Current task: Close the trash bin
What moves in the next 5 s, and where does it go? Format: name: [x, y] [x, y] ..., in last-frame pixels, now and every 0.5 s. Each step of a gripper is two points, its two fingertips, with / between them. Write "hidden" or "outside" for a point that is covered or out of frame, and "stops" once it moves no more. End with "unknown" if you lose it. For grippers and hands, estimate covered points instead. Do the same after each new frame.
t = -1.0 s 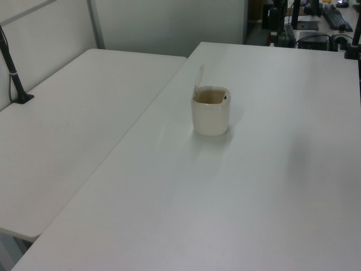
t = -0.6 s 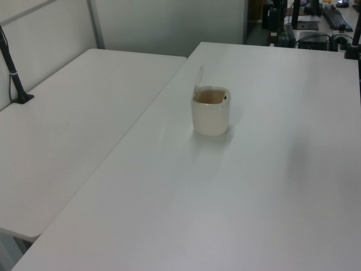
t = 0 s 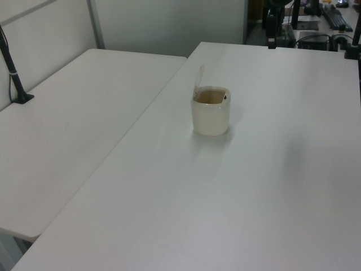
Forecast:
white trash bin lid: [199, 81] [199, 81] [199, 81] [199, 81] [199, 81] [199, 81] [199, 81] [203, 83] [209, 91] [210, 95] [209, 95]
gripper: [278, 37]/[272, 49] [277, 39]/[272, 50] [274, 46]/[272, 49] [261, 44]/[261, 44] [232, 37]/[232, 37] [205, 42]/[205, 43] [194, 59]/[194, 59] [199, 70]/[199, 71] [216, 86]/[215, 86] [215, 97]/[215, 97] [222, 85]/[222, 86]

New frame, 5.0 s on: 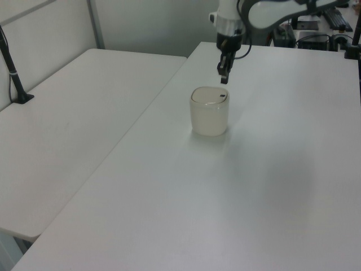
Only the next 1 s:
gripper: [223, 84]/[223, 84] [246, 61]/[246, 61] [261, 60]/[260, 61]

